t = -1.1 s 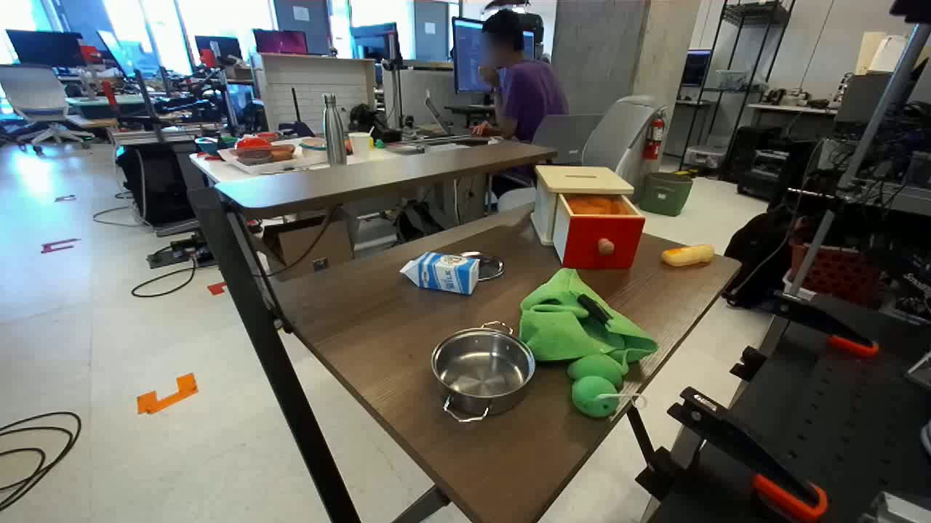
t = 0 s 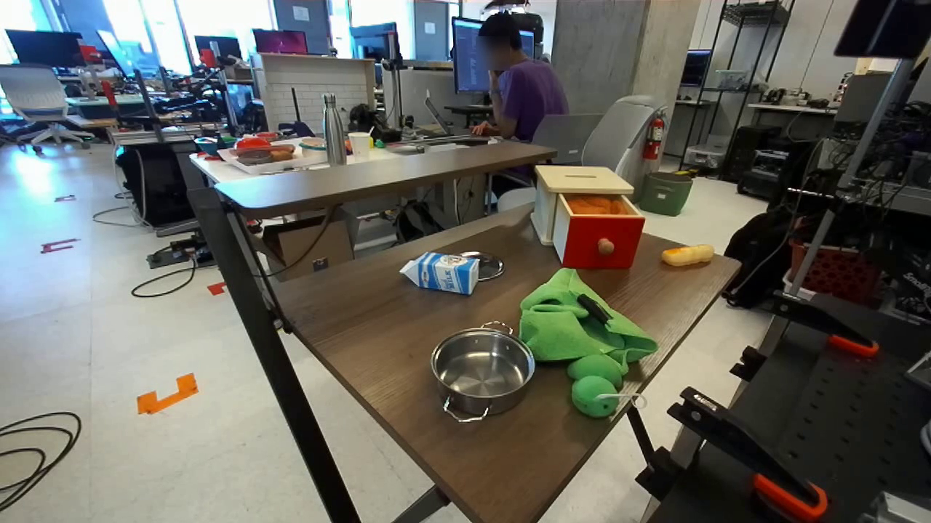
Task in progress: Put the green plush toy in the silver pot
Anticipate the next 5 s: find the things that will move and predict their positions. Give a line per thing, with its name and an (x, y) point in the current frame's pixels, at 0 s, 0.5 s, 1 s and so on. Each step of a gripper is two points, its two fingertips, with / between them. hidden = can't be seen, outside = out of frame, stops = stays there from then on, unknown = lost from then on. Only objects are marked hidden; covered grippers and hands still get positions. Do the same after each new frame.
green plush toy: (595, 386) (595, 386) (595, 386) (595, 386) (595, 386) (595, 386) (595, 387) (594, 383) (591, 373) (587, 366) (601, 362)
gripper: (852, 59)/(890, 60) (740, 143)/(809, 163) (653, 242)/(718, 281) (611, 310)/(672, 365) (585, 326)/(635, 386) (580, 346)/(634, 408) (578, 359)/(624, 413) (582, 374)/(595, 391) (587, 372)/(590, 374) (582, 365)/(585, 368) (600, 362)/(603, 364)

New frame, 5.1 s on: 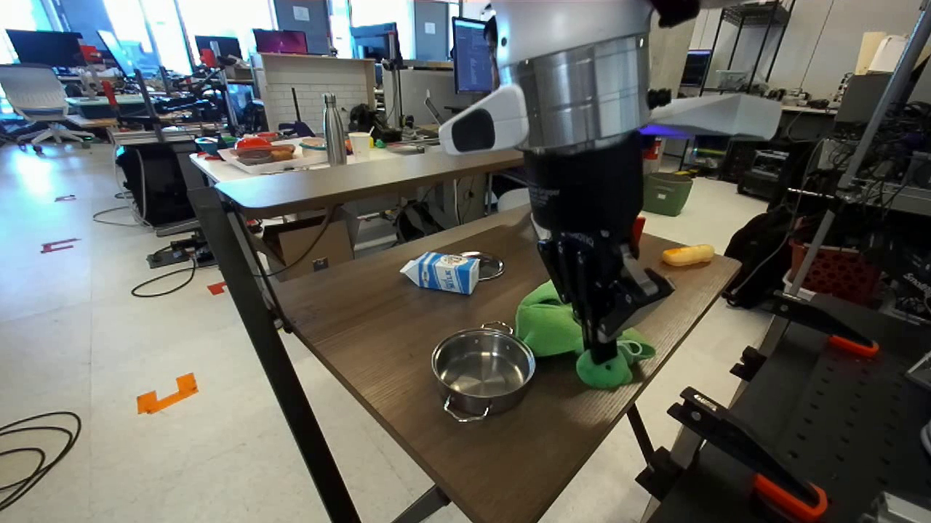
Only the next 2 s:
green plush toy: (604, 362) (563, 295) (532, 309) (503, 329) (477, 346)
gripper: (599, 356)/(602, 358) (558, 282)/(560, 284) (526, 273)/(528, 275) (492, 311)/(494, 313) (468, 342)/(470, 344)

